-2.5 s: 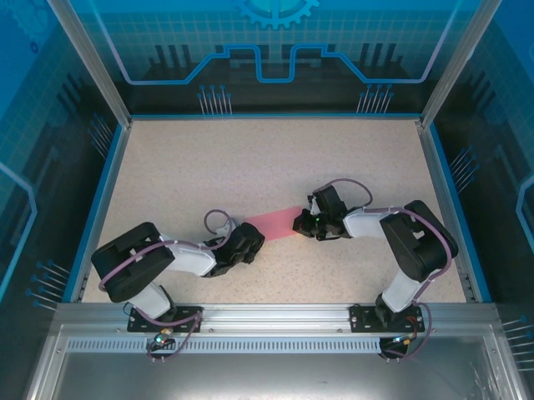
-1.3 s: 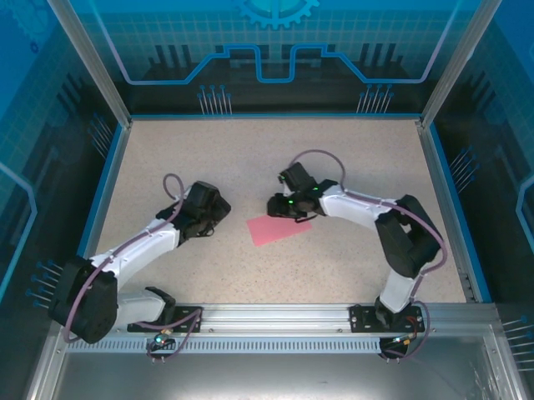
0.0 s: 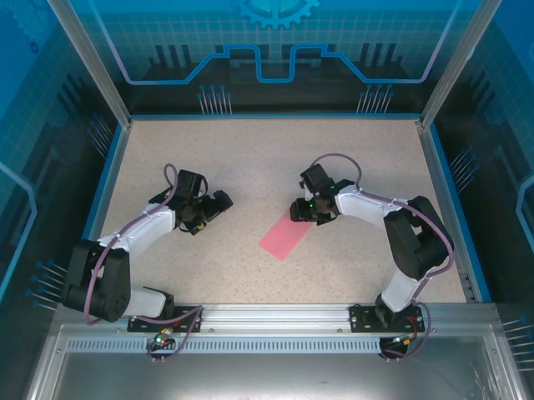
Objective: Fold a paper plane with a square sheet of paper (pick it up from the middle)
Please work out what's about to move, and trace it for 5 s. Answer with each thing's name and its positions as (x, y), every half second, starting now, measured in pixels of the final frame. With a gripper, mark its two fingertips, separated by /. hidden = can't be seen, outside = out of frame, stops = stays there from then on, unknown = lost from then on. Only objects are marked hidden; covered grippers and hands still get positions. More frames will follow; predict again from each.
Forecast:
robot's left gripper: (206, 223)/(227, 206) (216, 222)/(237, 206) (246, 241)/(261, 229) (262, 244)/(273, 237) (260, 249)/(271, 243) (258, 248)/(270, 244) (260, 249)/(272, 246) (261, 248)/(273, 245) (262, 248)/(272, 246) (262, 246)/(274, 244) (263, 246)/(276, 243)
robot's right gripper: (295, 217)/(307, 217) (289, 212)/(300, 213) (280, 209)/(290, 209) (284, 211)/(293, 212) stops

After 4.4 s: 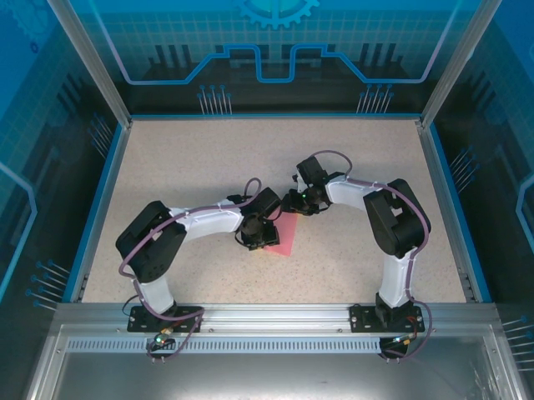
robot's left gripper: (262, 247)/(273, 245) (263, 246)/(275, 243) (268, 243)/(277, 241) (262, 247)/(271, 246) (254, 245)/(269, 241) (213, 233)/(233, 219) (205, 235)/(227, 217) (205, 235)/(227, 217) (205, 236)/(227, 218) (205, 236)/(227, 219) (221, 234)/(236, 222)
robot's right gripper: (285, 211)/(294, 212) (285, 211)/(294, 212) (285, 210)/(294, 212) (285, 211)/(294, 212) (284, 210)/(293, 212) (261, 228)/(279, 219) (262, 251)/(282, 237) (264, 248)/(282, 237) (266, 246)/(282, 237) (266, 245)/(282, 237) (268, 242)/(282, 237)

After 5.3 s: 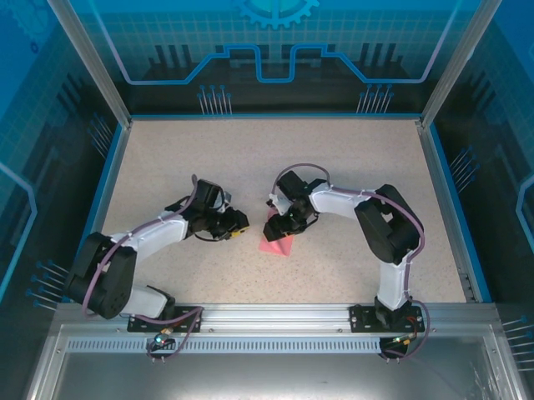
robot's left gripper: (243, 230)/(249, 226) (261, 240)/(261, 240) (264, 244)/(264, 244) (264, 243)/(264, 243) (269, 239)/(273, 237) (274, 237)/(278, 234) (275, 237)/(280, 234) (275, 237)/(280, 234) (275, 237)/(280, 233) (280, 234)/(284, 231) (283, 231)/(286, 230)
robot's right gripper: (269, 240)/(282, 236) (269, 238)/(282, 236) (268, 233)/(281, 231) (277, 223)/(286, 223) (279, 225)/(287, 225) (278, 224)/(286, 225) (287, 225)/(296, 227) (282, 235)/(287, 237) (284, 233)/(286, 233) (287, 231)/(289, 231) (288, 230)/(289, 230)

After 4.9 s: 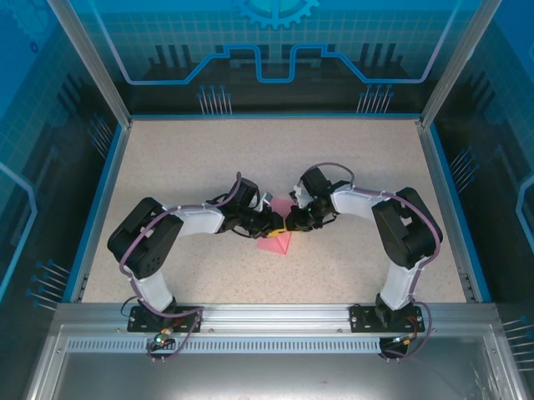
robot's left gripper: (282, 232)/(286, 229) (282, 235)/(284, 233) (282, 236)/(284, 235) (282, 237)/(283, 236) (281, 237)/(282, 237) (280, 239)/(281, 238) (279, 239)/(279, 238) (279, 239)/(279, 239) (279, 238)/(279, 238) (277, 227)/(278, 226) (271, 229)/(274, 228)

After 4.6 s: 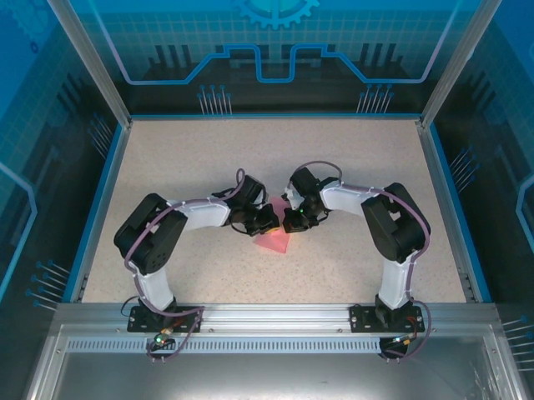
robot's left gripper: (277, 228)/(278, 228) (271, 229)/(275, 227) (261, 217)/(266, 214) (268, 213)/(270, 212) (272, 226)/(272, 225) stops
robot's right gripper: (287, 232)/(288, 232) (288, 232)/(288, 232) (288, 232)/(288, 232) (287, 232)/(287, 232) (287, 231)/(287, 231) (276, 228)/(276, 228) (274, 239)/(274, 239) (276, 241)/(276, 241) (277, 242)/(277, 242) (278, 244)/(278, 244) (283, 252)/(283, 252)

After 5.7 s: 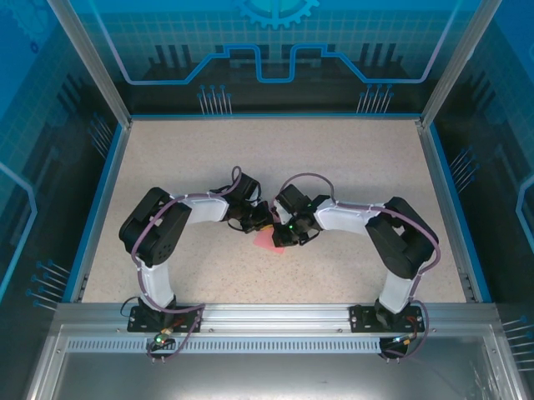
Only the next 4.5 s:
robot's left gripper: (271, 226)/(271, 226) (271, 226)/(271, 226) (271, 226)/(272, 226) (273, 226)/(273, 225) (276, 237)/(276, 237) (275, 236)/(275, 236) (267, 227)/(267, 227) (251, 205)/(255, 203) (239, 212)/(258, 201) (248, 224)/(270, 212)
robot's right gripper: (277, 244)/(277, 244) (286, 257)/(286, 257) (280, 245)/(280, 245) (280, 246)/(280, 246) (280, 246)/(280, 246) (281, 246)/(281, 246) (281, 246)/(281, 246) (280, 246)/(281, 246) (287, 222)/(299, 224) (282, 227)/(291, 227)

